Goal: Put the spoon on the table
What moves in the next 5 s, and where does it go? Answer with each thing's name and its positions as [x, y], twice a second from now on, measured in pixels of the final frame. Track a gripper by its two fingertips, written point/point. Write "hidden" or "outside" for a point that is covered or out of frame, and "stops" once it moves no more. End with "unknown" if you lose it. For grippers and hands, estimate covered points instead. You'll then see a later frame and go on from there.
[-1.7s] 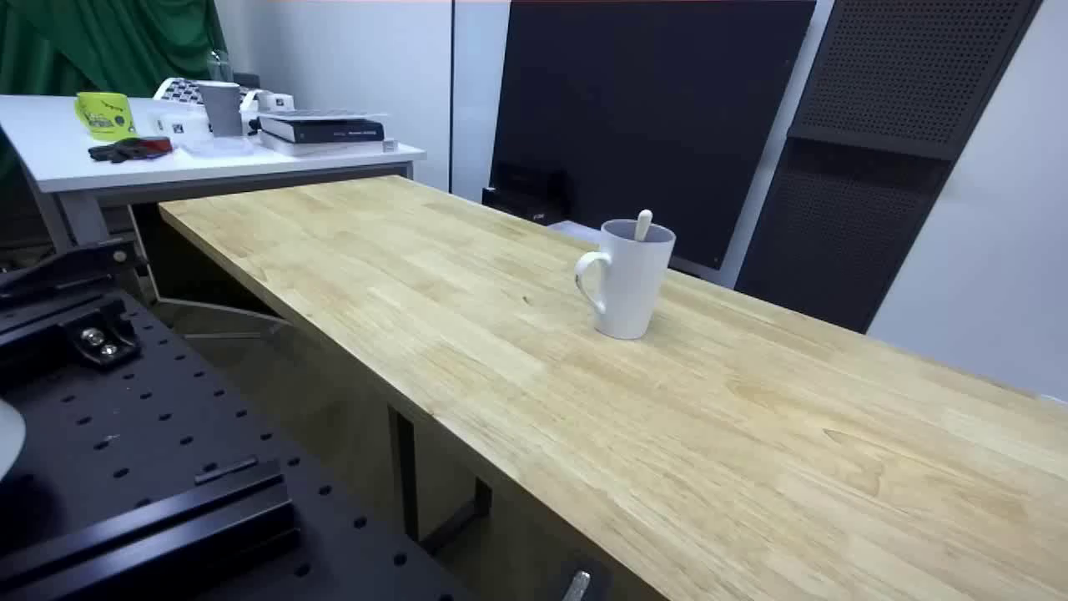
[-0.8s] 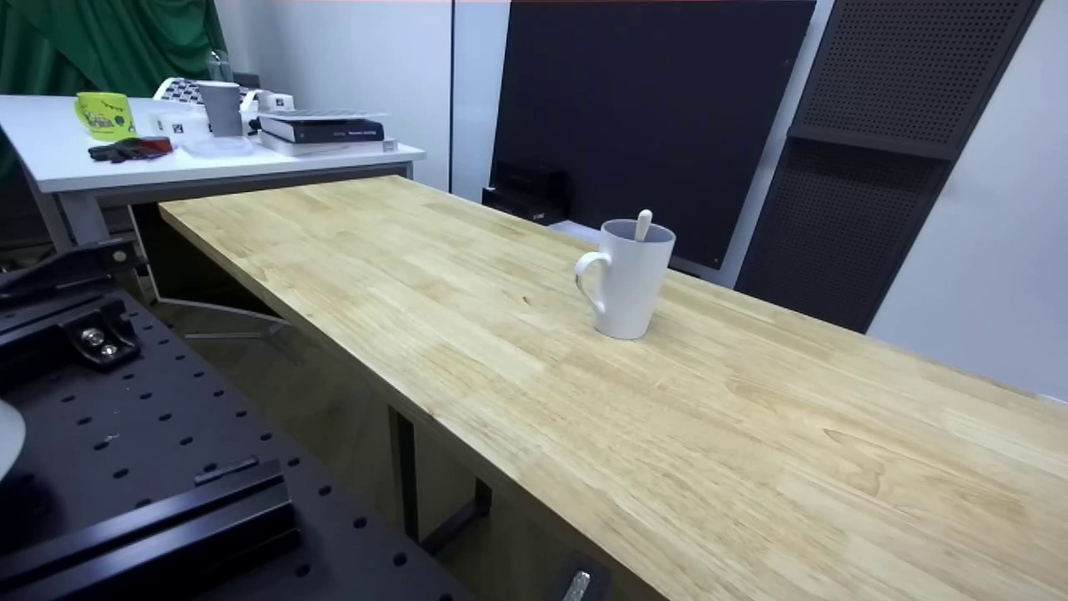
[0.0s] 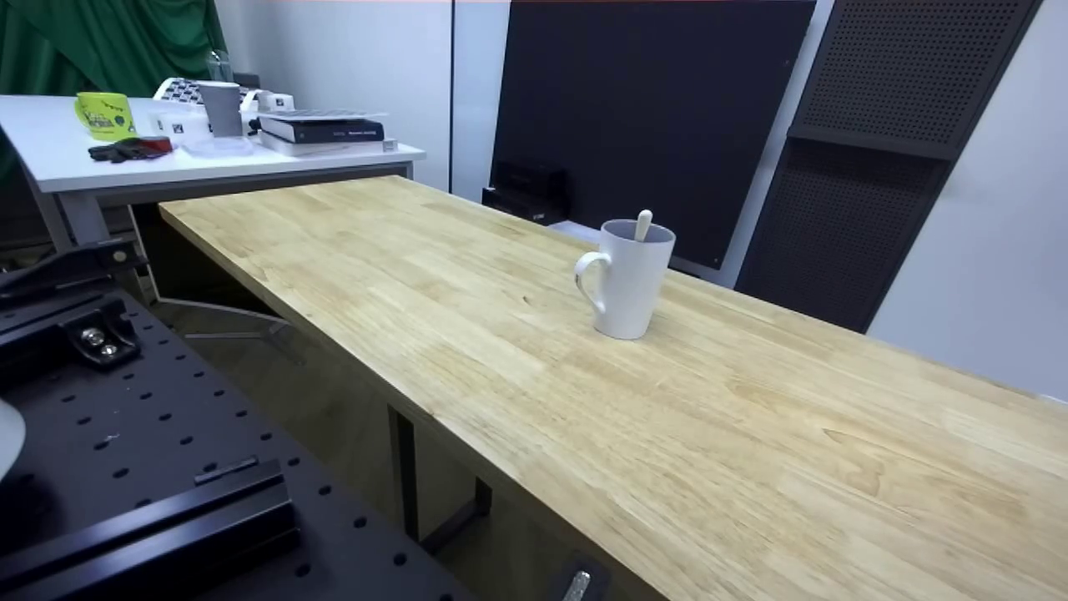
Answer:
white-handled metal spoon: [631, 270] [631, 270] [631, 270] [631, 270] [631, 270] [631, 270] [631, 270] [631, 270] [634, 263] [641, 250] [648, 236]
black two-finger gripper: outside outside [584, 102]/[701, 99] [591, 137]/[699, 138] [598, 173]/[697, 177] [605, 198]/[699, 204] [607, 202]/[701, 208] [607, 212]/[693, 219] [615, 212]/[684, 218] [629, 200]/[676, 204] [643, 187]/[669, 189]

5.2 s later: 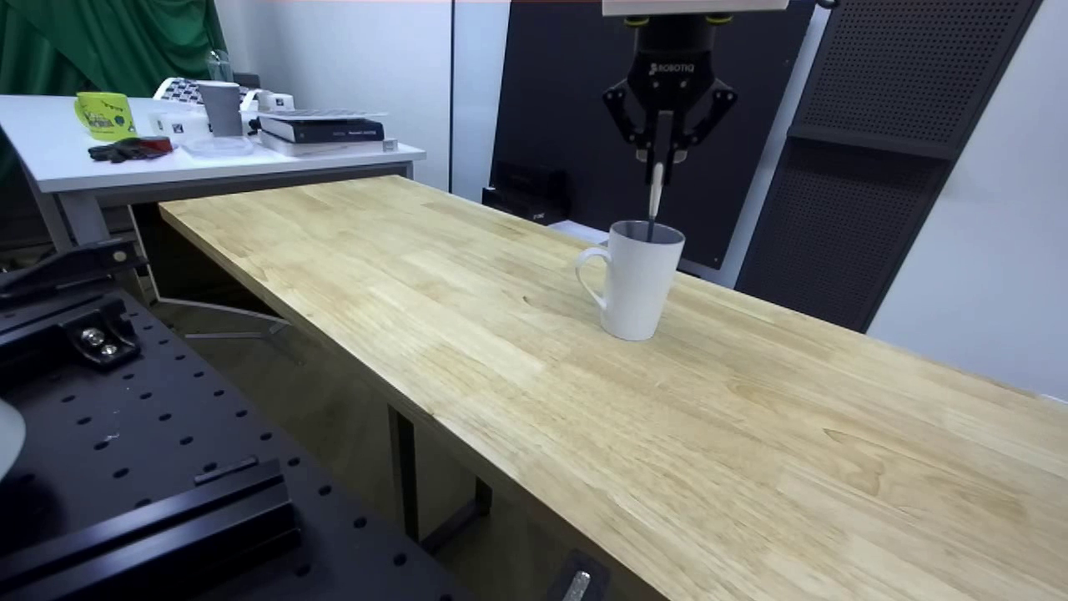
white-handled metal spoon: [651, 230] [660, 173] [671, 118] [633, 103] [561, 113] [512, 135] [500, 158] [498, 193] [509, 236] [452, 343] [427, 356]
black two-finger gripper: [649, 182]/[666, 184] [663, 116]/[681, 117] [677, 57]/[695, 59] [638, 50]/[655, 52] [564, 74]/[580, 77] [509, 104]/[524, 107] [485, 128]/[500, 125] [478, 163]/[493, 158] [489, 203]/[505, 198] [466, 246]/[520, 241] [438, 345]/[519, 358]

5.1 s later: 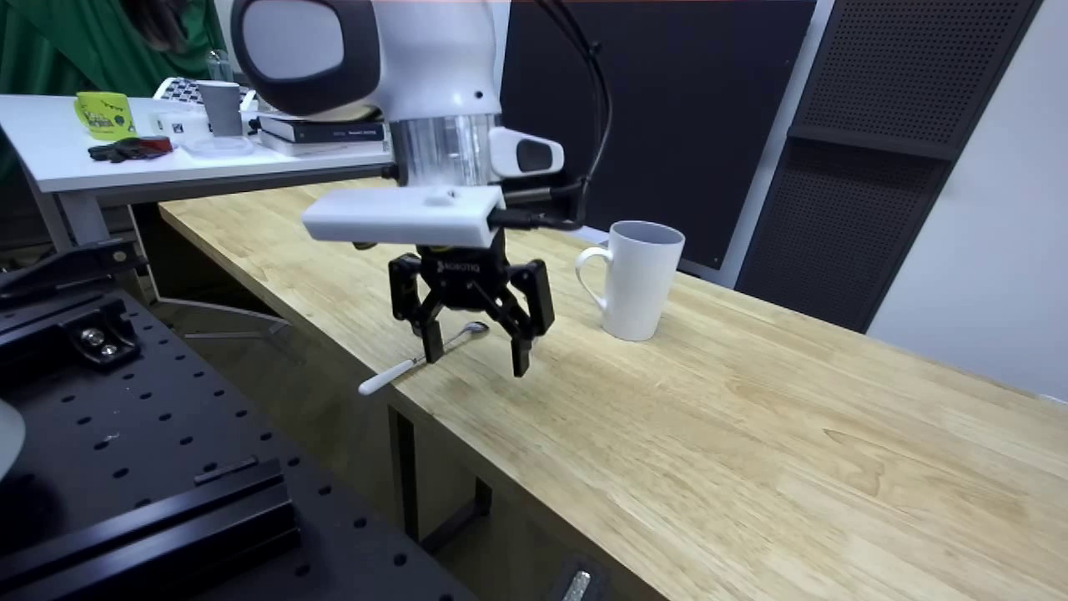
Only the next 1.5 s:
black two-finger gripper: [434, 359]/[519, 374] [429, 365]/[512, 394] [474, 268]/[554, 279] [499, 219]/[574, 222]

